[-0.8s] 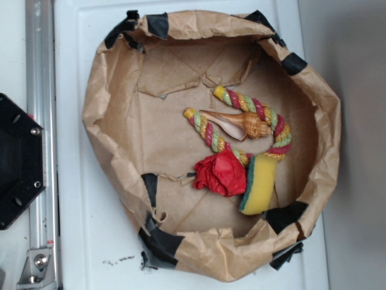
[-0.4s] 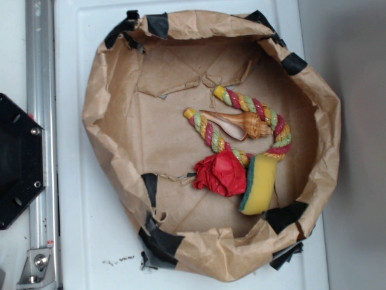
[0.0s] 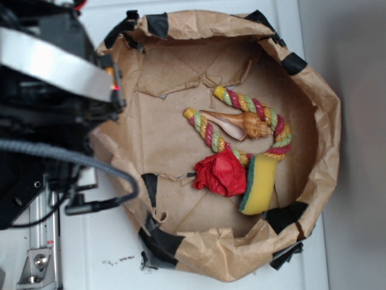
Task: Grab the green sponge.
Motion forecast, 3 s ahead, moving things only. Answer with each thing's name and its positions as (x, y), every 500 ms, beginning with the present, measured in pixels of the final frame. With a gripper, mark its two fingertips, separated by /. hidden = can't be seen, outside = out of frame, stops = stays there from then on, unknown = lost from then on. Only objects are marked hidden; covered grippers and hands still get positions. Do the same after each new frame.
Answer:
yellow and green sponge: (258, 185) (258, 185) (258, 185) (256, 186) (245, 186) (220, 177) (202, 151)
crumpled red paper: (220, 173) (220, 173) (220, 173) (219, 173) (210, 171) (194, 164) (194, 160)
black robot gripper: (57, 136)/(96, 124) (142, 145)/(182, 137) (226, 154)/(267, 151) (235, 160)/(277, 160) (235, 165)/(271, 171) (221, 159)/(241, 172) (204, 135)/(223, 151)

